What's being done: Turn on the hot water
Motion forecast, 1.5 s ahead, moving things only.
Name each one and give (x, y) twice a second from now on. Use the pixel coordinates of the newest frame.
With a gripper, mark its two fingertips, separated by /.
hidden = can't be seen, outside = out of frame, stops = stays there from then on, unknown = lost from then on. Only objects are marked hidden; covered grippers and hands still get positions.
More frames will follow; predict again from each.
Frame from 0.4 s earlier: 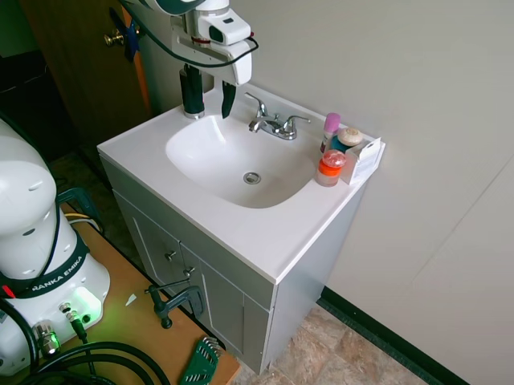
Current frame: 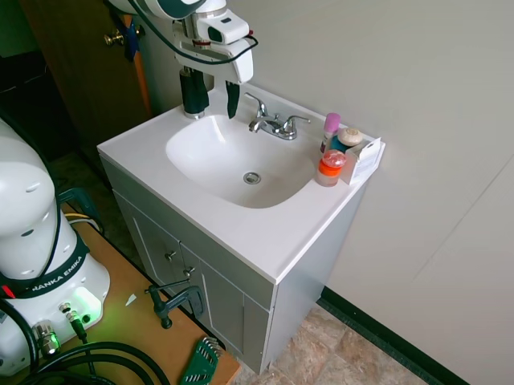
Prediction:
robot gripper: (205, 109)/(230, 119) (246, 92)/(265, 97) (254, 85)/(272, 89) (250, 100)/(269, 105)

